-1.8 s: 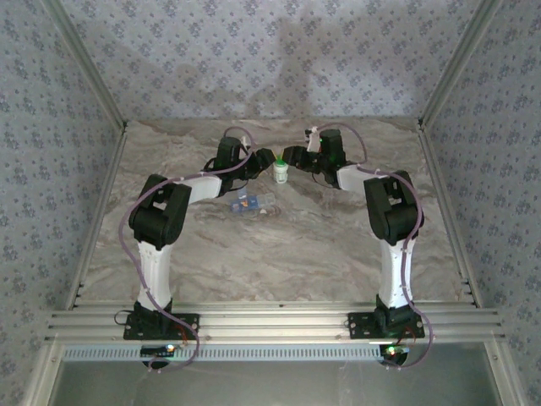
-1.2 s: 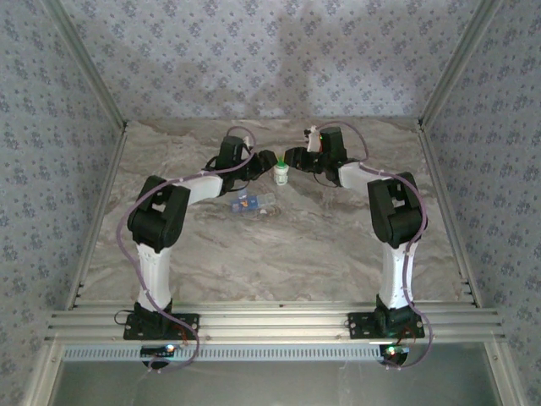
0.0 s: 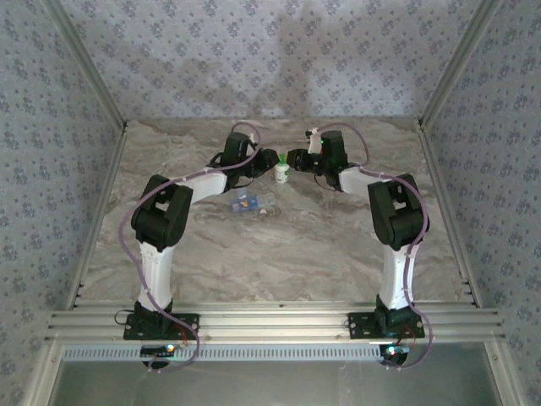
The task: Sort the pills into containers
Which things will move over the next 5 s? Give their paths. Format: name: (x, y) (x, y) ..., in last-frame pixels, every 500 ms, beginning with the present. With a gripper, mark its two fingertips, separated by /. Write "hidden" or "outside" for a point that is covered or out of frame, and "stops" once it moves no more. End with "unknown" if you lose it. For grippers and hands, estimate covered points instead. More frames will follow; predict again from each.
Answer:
robot's left gripper: (274, 164)/(278, 161) (274, 164)/(277, 162) (272, 161)/(276, 159) (262, 162)/(267, 159) (231, 154)/(239, 150) (211, 189)/(218, 184) (218, 186)/(225, 181) (227, 185)/(234, 180) (231, 187)/(237, 182) (236, 185)/(240, 182) (238, 186)/(242, 184)
robot's right gripper: (286, 159)/(289, 160) (285, 160)/(289, 160) (282, 158)/(288, 159) (283, 153)/(290, 155) (277, 153)/(286, 153) (267, 188)/(271, 186) (269, 191)/(270, 191) (267, 195)/(268, 194) stops

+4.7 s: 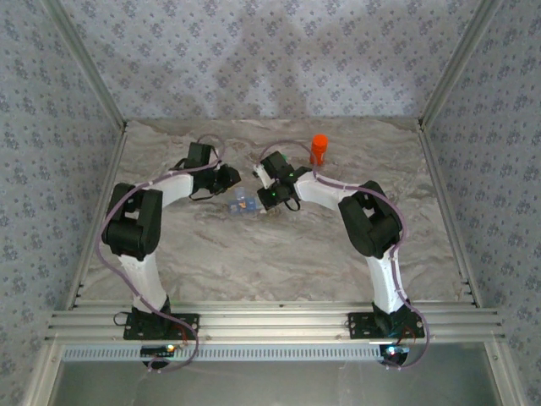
robot's left gripper: (237, 183)/(240, 180) (237, 187)/(242, 183) (239, 190)/(244, 186) (243, 190)/(248, 187) (247, 191)/(252, 188) (245, 198)/(247, 197) (251, 204)/(251, 204) (248, 202)/(248, 202) (245, 189)/(245, 189) (245, 202)/(245, 202) (244, 192)/(244, 192)

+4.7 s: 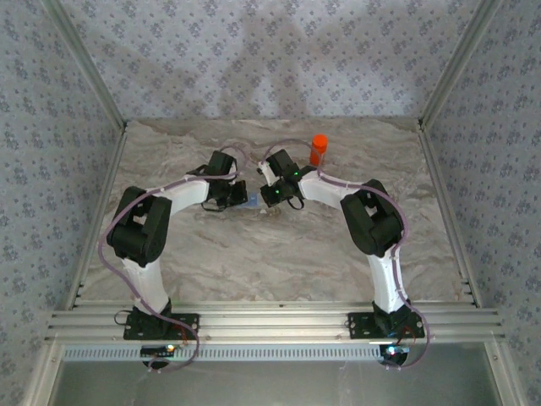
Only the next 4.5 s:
robot's left gripper: (245, 200)/(245, 200) (233, 174)/(240, 172) (152, 197)/(180, 185) (136, 216)/(166, 205) (147, 197)/(177, 192) (148, 199)/(176, 194) stops
robot's right gripper: (267, 197)/(268, 196) (267, 191)/(272, 189) (320, 196)/(351, 188) (371, 197)/(401, 204) (357, 192)/(387, 194) (365, 191)/(395, 196) (358, 202)/(387, 202) (360, 192)/(389, 193) stops

